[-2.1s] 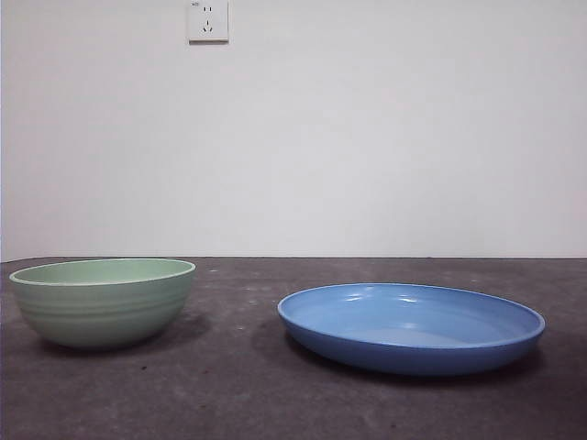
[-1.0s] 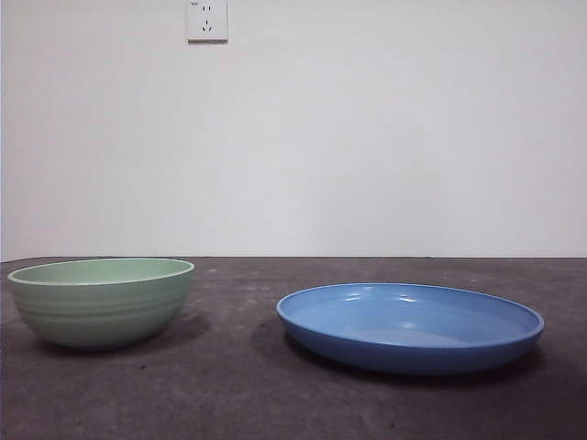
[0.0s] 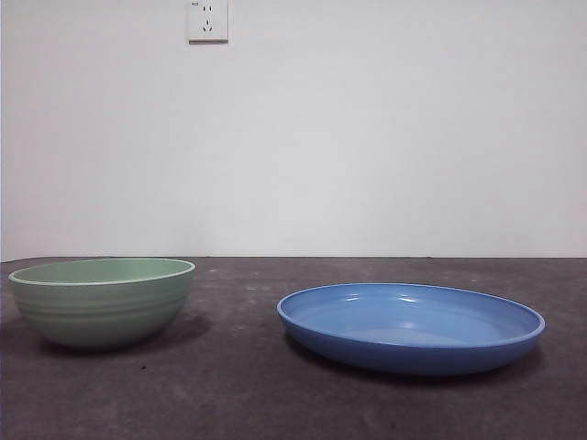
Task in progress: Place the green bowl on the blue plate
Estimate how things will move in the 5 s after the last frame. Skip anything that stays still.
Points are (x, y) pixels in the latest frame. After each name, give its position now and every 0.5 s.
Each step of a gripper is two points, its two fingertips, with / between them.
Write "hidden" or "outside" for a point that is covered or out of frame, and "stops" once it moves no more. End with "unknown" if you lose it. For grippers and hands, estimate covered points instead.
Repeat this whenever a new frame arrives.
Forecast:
green bowl: (102, 303) (102, 303) (102, 303) (102, 303) (102, 303) (102, 303) (102, 303) (102, 303) (102, 303) (109, 303) (122, 290)
left gripper: outside outside outside outside (12, 38)/(20, 33) (6, 107)/(39, 98) (1, 190)/(77, 177) (5, 260)/(96, 248) (29, 287)/(87, 279) (51, 290)/(61, 288) (62, 274)/(71, 272)

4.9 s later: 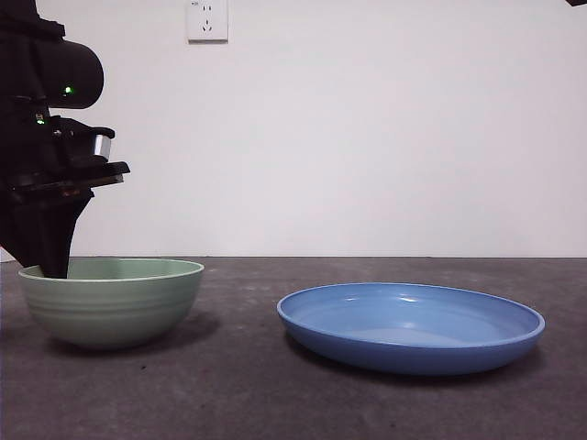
green bowl: (111, 303) (167, 237) (281, 199) (381, 243) (391, 287) (396, 294) stops
left gripper: (51, 290)/(61, 288) (103, 215)/(113, 213) (215, 181)/(224, 180) (309, 227)/(318, 225) (312, 261)/(333, 257) (302, 255)/(353, 248) (246, 130)/(322, 97) outside outside outside outside
right gripper: (567, 1)/(572, 5) (567, 1)/(572, 5) (567, 1)/(572, 5) (567, 1)/(572, 5) (567, 1)/(572, 5) (567, 1)/(572, 5) (567, 1)/(572, 5) (567, 1)/(572, 5) (567, 1)/(572, 5) (567, 1)/(572, 5) (577, 9)/(583, 17)

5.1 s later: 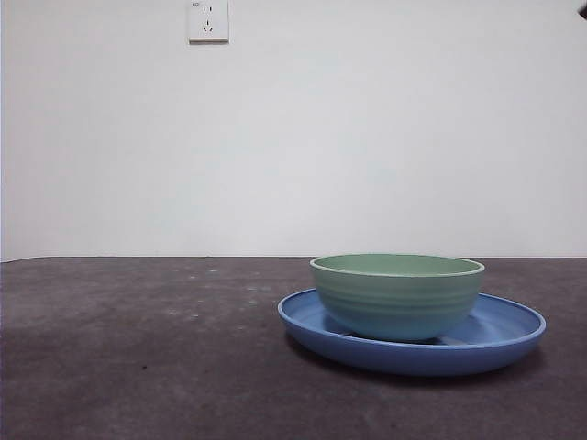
green bowl: (397, 297) (397, 297) (397, 297) (397, 297) (397, 297) (399, 294) (329, 244) (254, 276) (255, 300) stops
blue plate: (411, 329) (411, 329) (411, 329) (411, 329) (411, 329) (412, 327) (339, 276) (263, 310) (262, 334) stops
right gripper: (579, 11)/(585, 19) (519, 27)/(585, 81) (494, 188)/(584, 246) (499, 280)/(562, 318) (496, 312)/(540, 333) (500, 328)/(508, 332) (426, 272)/(435, 278) (365, 298)/(373, 303) (367, 313)/(379, 320) (390, 160)/(449, 203) outside

